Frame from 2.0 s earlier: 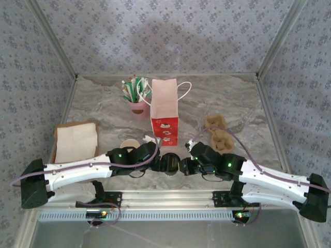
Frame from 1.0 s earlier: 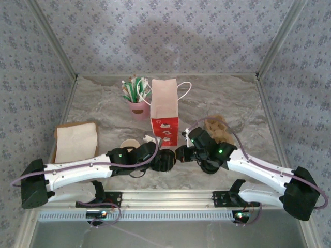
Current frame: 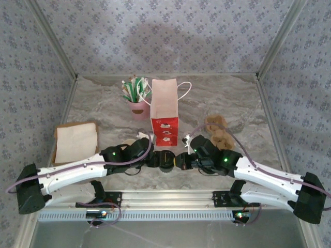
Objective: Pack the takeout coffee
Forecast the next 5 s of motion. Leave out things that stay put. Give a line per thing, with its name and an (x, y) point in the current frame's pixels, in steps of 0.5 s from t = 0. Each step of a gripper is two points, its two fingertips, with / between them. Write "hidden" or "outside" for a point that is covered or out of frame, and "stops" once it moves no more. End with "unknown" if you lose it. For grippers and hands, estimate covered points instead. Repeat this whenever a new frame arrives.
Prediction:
robot's left gripper: (153, 156)/(163, 156) (155, 157)/(163, 157) (155, 157)/(163, 157) (149, 158)/(160, 158) (145, 159)/(151, 158) (151, 161)/(152, 160) (154, 159)/(154, 159) (155, 159)/(155, 159) (158, 158)/(158, 158) (161, 157)/(161, 157) (162, 155)/(162, 155)
robot's right gripper: (174, 162)/(175, 162) (173, 163)/(174, 163) (173, 162)/(173, 162) (176, 162)/(177, 162) (171, 158)/(172, 158) (168, 159)/(169, 159) (167, 159)/(167, 159) (166, 159)/(167, 159) (167, 160)/(168, 160) (169, 160)/(170, 159) (170, 159)/(171, 159)

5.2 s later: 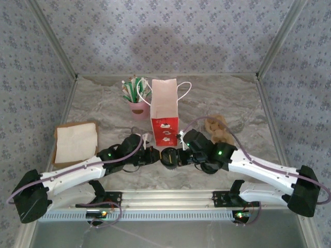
red paper bag: (165, 113) (165, 113) (165, 113) (166, 112) (169, 109) (172, 106) (174, 104) stops
robot's left gripper: (160, 156)/(161, 156) (156, 150)/(164, 149) (149, 146)/(163, 146) (140, 136)/(157, 136) (160, 126)/(171, 127) (169, 122)/(179, 122) (175, 133)/(189, 137) (198, 138)/(204, 140) (204, 137)/(208, 138) stops
robot's right gripper: (171, 158)/(173, 158) (178, 155)/(186, 154) (194, 155)/(211, 151) (206, 149)/(226, 148) (211, 138)/(231, 142) (210, 134)/(229, 140) (211, 134)/(226, 138) (217, 131)/(226, 133) (218, 129)/(226, 131) (214, 131)/(223, 133) (215, 132)/(222, 132)

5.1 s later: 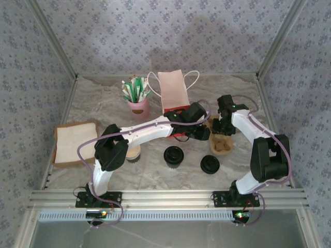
brown pulp cup carrier: (219, 134) (221, 134) (222, 133) (222, 132) (223, 130) (226, 124) (221, 113) (212, 101) (204, 91) (197, 84) (188, 76)
robot's left gripper: (204, 136)/(208, 136) (206, 136)/(210, 137) (207, 137)/(211, 138) (207, 137)/(212, 138) (207, 137)/(215, 138) (207, 126)/(220, 130) (183, 112)/(198, 117) (151, 79)/(168, 79) (139, 42)/(148, 38) (146, 58)/(151, 55) (161, 62)/(165, 60)
robot's right gripper: (216, 132)/(223, 133) (219, 133)/(225, 134) (219, 132)/(225, 133) (220, 131)/(225, 132) (221, 128)/(226, 129) (223, 124)/(229, 125) (224, 112)/(230, 114) (214, 101)/(220, 102) (202, 90)/(208, 90) (195, 84)/(201, 85) (186, 75)/(191, 76)

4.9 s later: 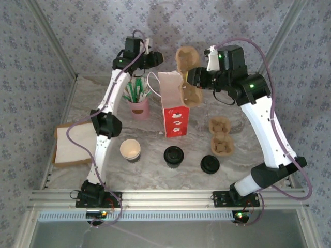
red paper bag: (174, 104) (174, 104) (179, 112) (183, 117) (183, 118) (183, 118) (183, 118) (183, 119) (184, 120) stops
brown pulp cup carrier: (189, 77) (183, 74) (184, 76) (186, 81) (186, 84) (185, 89) (184, 94) (183, 99) (183, 102) (184, 105) (184, 106)
robot's left gripper: (159, 60)/(162, 59) (167, 67)/(170, 66) (180, 77)/(182, 76) (181, 84)/(183, 83) (173, 67)/(180, 64) (165, 60)/(174, 55) (159, 56)/(169, 50) (153, 53)/(163, 47) (144, 74)/(154, 69) (156, 87)/(162, 85) (157, 91)/(159, 90)
robot's right gripper: (188, 77)/(193, 78) (182, 74)/(187, 75) (183, 76)/(188, 77) (186, 81)/(191, 82) (184, 82)/(189, 83) (180, 88)/(185, 89) (179, 93)/(184, 94) (181, 97)/(186, 97) (180, 100)/(185, 101) (181, 103)/(186, 103) (181, 104)/(186, 105)

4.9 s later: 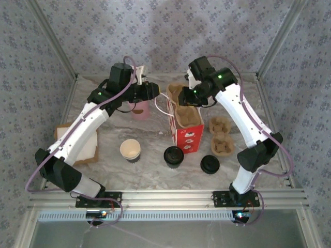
brown pulp cup carrier: (184, 106) (184, 106) (186, 107) (188, 109) (189, 110) (189, 110) (189, 109) (193, 112) (194, 113) (192, 116) (189, 119)
robot's left gripper: (157, 91)/(160, 90) (155, 92)/(157, 91) (152, 91)/(153, 91) (151, 93)/(159, 92) (158, 95)/(167, 94) (165, 97)/(166, 97) (164, 96)/(164, 96) (163, 96)/(164, 96) (163, 95)/(164, 95) (164, 96)/(164, 96) (167, 98)/(167, 98)
robot's right gripper: (181, 104)/(186, 104) (181, 105)/(187, 105) (183, 107)/(188, 107) (185, 108)/(191, 108) (186, 108)/(191, 108) (186, 108)/(192, 108) (187, 106)/(192, 107) (190, 110)/(195, 111) (191, 111)/(196, 112) (188, 111)/(193, 111) (189, 106)/(194, 107)

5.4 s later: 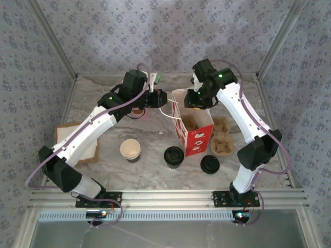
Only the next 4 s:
robot's left gripper: (167, 98)/(168, 98) (166, 96)/(169, 96) (166, 96)/(169, 96) (165, 96)/(169, 96) (162, 92)/(166, 92) (158, 84)/(163, 83) (155, 79)/(166, 78) (145, 73)/(162, 73) (135, 90)/(152, 92)
robot's right gripper: (187, 107)/(193, 108) (189, 111)/(197, 110) (185, 117)/(193, 115) (184, 123)/(191, 121) (182, 118)/(190, 117) (180, 114)/(188, 113) (179, 105)/(190, 104) (185, 97)/(202, 96) (208, 112)/(227, 110)

